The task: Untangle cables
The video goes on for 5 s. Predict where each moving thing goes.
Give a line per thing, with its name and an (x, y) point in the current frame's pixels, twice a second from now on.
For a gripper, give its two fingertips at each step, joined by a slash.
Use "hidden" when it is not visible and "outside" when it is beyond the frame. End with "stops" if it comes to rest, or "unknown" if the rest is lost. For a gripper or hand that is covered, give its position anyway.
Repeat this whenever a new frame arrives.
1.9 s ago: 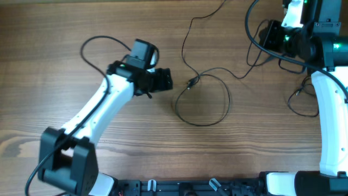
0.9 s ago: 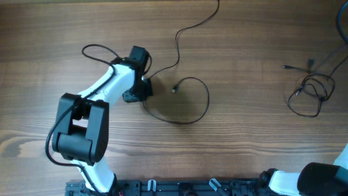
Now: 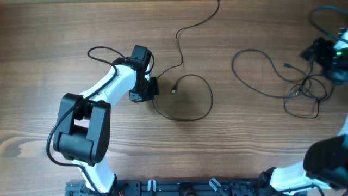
thin black USB cable: (185, 73) (194, 64) (195, 65) (197, 65) (207, 65) (330, 54) (323, 76) (315, 97) (316, 99) stops
robot's left gripper: (153, 98)/(153, 98) (171, 82)/(171, 82) (185, 84)/(185, 84) (177, 80)/(177, 80) (159, 84)/(175, 84) (157, 83)/(173, 84) (157, 84)/(172, 84) (157, 84)/(172, 84) (157, 84)/(172, 84) (136, 74)/(157, 71) (109, 95)/(136, 88)
robot's right gripper: (298, 56)/(320, 71) (206, 57)/(227, 64) (179, 52)/(196, 66) (197, 60)/(199, 61) (221, 53)/(221, 53) outside outside outside outside (252, 39)/(276, 42) (223, 52)/(251, 50)

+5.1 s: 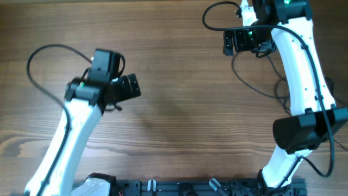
robot's left gripper: (107, 95)/(135, 88) (91, 121)/(120, 114) (91, 121)/(120, 114) (91, 121)/(120, 114) (91, 121)/(120, 114) (91, 121)/(120, 114) (91, 121)/(120, 114) (91, 121)/(120, 114) (89, 108)/(114, 103) (88, 107)/(113, 101) (90, 106)/(116, 102)
robot's right gripper: (225, 52)/(254, 49) (254, 84)/(288, 82) (252, 85)/(285, 84) (252, 87)/(286, 83) (252, 98)/(286, 91) (247, 102)/(279, 97) (253, 99)/(284, 99) stops

